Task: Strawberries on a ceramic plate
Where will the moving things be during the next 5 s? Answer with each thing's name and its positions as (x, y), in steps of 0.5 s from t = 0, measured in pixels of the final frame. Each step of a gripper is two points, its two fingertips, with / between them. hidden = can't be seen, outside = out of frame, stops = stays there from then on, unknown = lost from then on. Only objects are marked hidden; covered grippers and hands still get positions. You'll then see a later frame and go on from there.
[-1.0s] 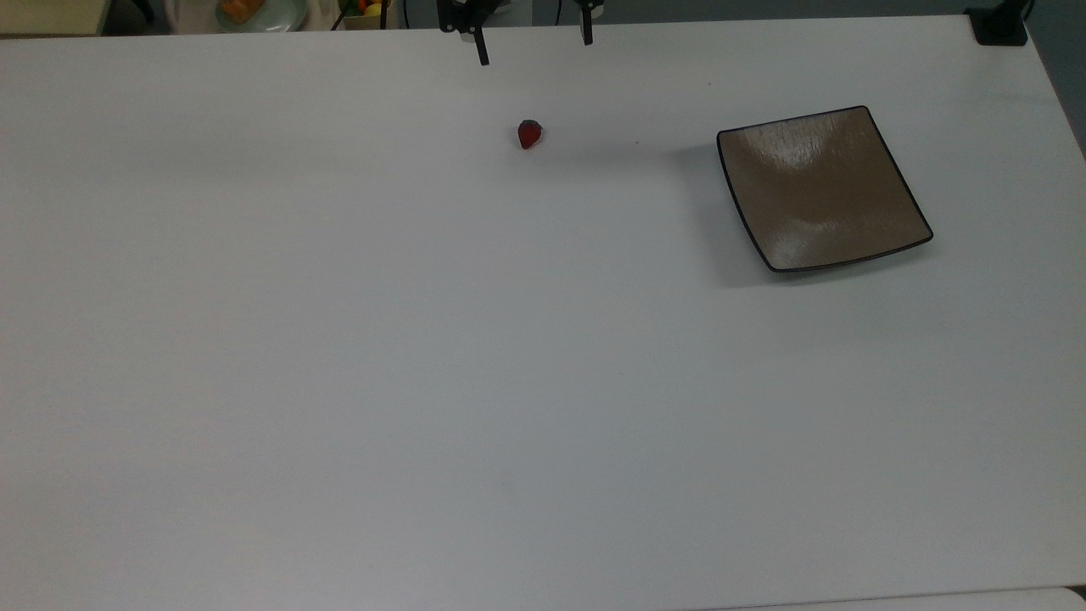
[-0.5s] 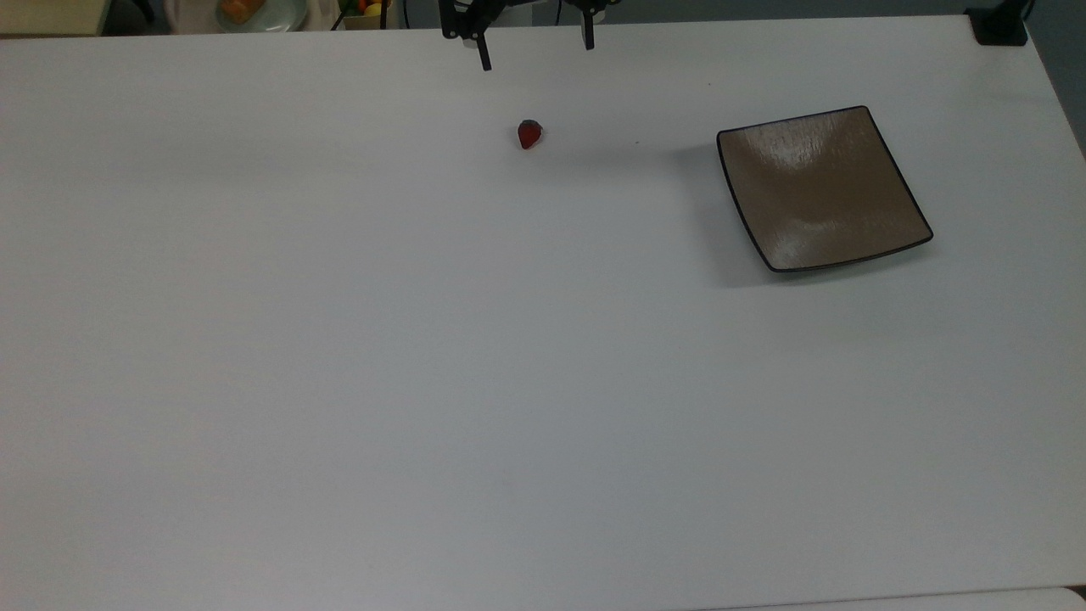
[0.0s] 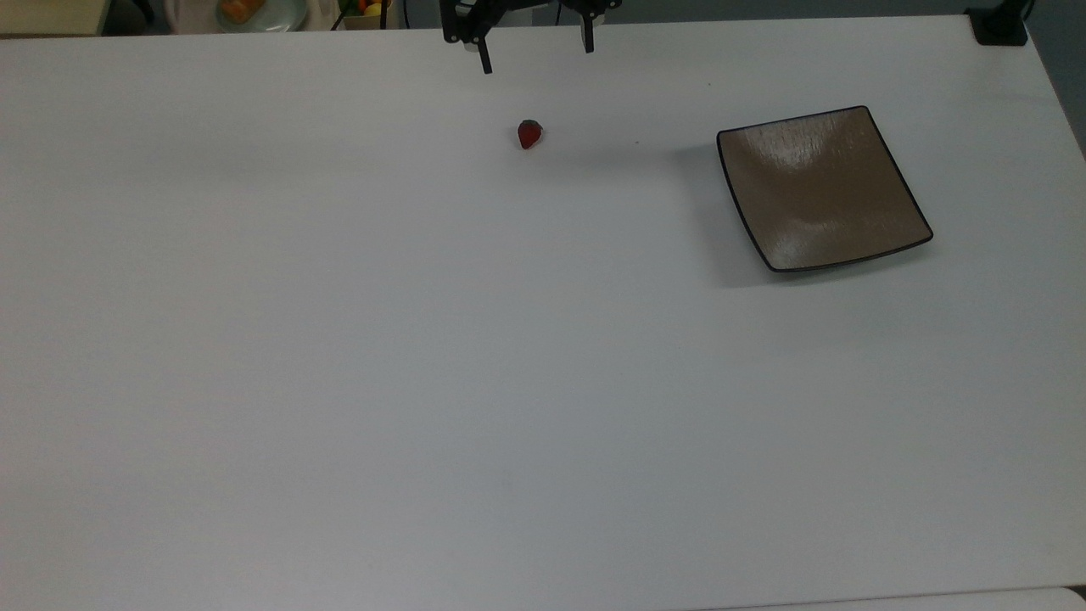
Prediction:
red strawberry: (529, 134) (529, 134) (529, 134) (529, 134) (529, 134) (529, 134) (529, 134) (529, 134) (529, 134) (523, 110) (503, 80)
gripper: (490, 64)/(582, 47) (494, 45)/(579, 28) (516, 34)/(594, 16) (507, 42)/(577, 26) (509, 92)/(576, 79) (511, 119)/(576, 109) (513, 133)/(574, 125) (510, 132)/(561, 125) (523, 131)/(545, 128) (519, 108)/(543, 105) (492, 79)/(520, 76)

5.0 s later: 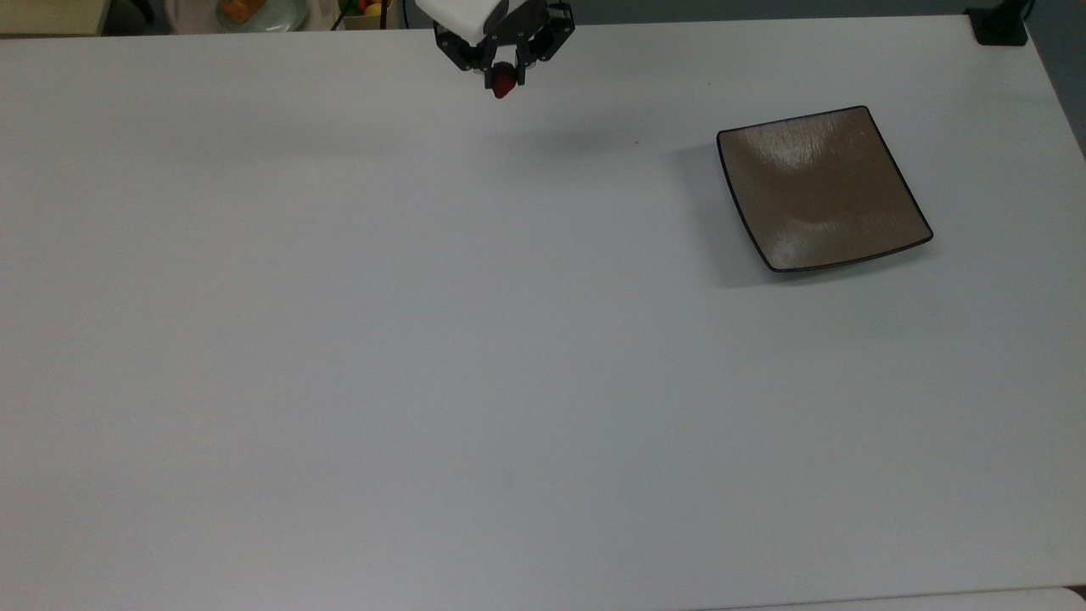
red strawberry: (502, 80) (570, 76) (723, 116) (802, 175) (821, 202) (821, 211) stops
gripper: (493, 79)/(520, 76) (554, 74)/(583, 68) (711, 122)/(741, 116) (789, 180)/(817, 175) (811, 206)/(836, 200) (807, 214)/(847, 206) (796, 211)/(869, 197) (738, 143)/(820, 133) (599, 29)/(689, 35) (463, 3)/(555, 4) (429, 30)/(525, 26)

